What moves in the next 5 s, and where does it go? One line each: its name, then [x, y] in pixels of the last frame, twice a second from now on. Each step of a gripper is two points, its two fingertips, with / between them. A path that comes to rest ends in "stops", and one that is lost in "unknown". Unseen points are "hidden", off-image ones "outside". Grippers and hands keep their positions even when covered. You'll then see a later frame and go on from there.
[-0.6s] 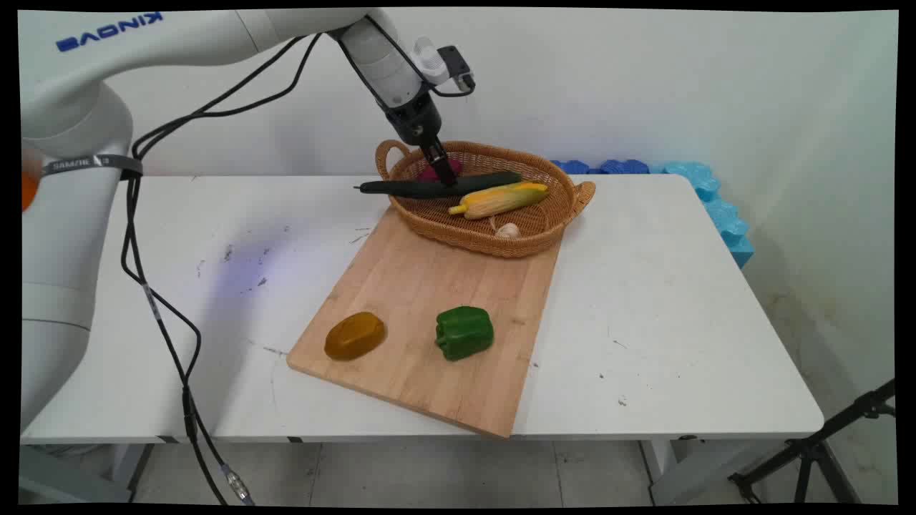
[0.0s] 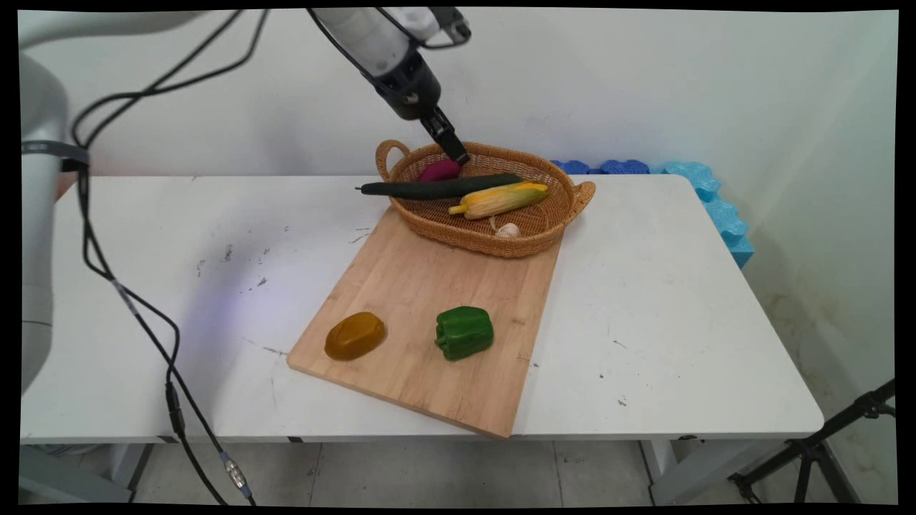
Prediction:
yellow-brown potato: [355, 335] [355, 335] [355, 335] [355, 335] [355, 335] [355, 335] [355, 334] [354, 328] [364, 286] [412, 219] [467, 180]
robot gripper: [465, 162]/[457, 145] [425, 200]/[416, 173] [385, 238]/[375, 202] [348, 275]/[337, 231] [351, 300]/[341, 258] [354, 325]/[345, 285] [356, 345]/[349, 309] [356, 337]/[349, 310] [366, 296]/[359, 267] [416, 226]/[406, 200] [475, 186]/[463, 163]

